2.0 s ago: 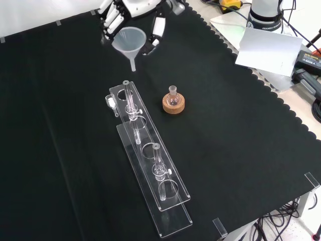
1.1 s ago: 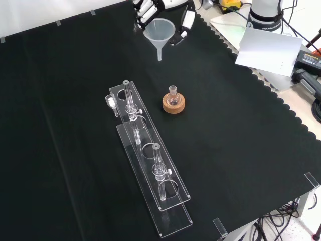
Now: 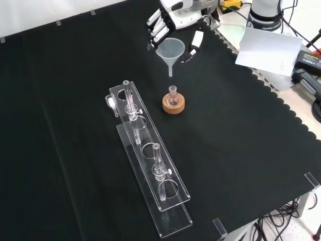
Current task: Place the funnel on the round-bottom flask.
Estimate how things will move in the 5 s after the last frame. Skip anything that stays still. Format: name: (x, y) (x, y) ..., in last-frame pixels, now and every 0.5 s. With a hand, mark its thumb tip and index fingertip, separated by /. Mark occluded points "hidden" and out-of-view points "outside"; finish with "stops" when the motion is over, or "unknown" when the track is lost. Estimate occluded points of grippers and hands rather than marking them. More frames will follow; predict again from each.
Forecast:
translucent plastic funnel: (171, 53) (173, 60) (173, 64) (173, 67) (173, 68) (173, 70) (173, 71) (172, 73) stops
white five-fingered robot hand: (182, 62)/(156, 50) (184, 69)/(159, 59) (185, 74)/(160, 63) (184, 76)/(159, 65) (183, 77)/(159, 66) (184, 79)/(159, 68) (183, 81)/(159, 70) (182, 82)/(158, 71) (182, 83)/(158, 72) stops

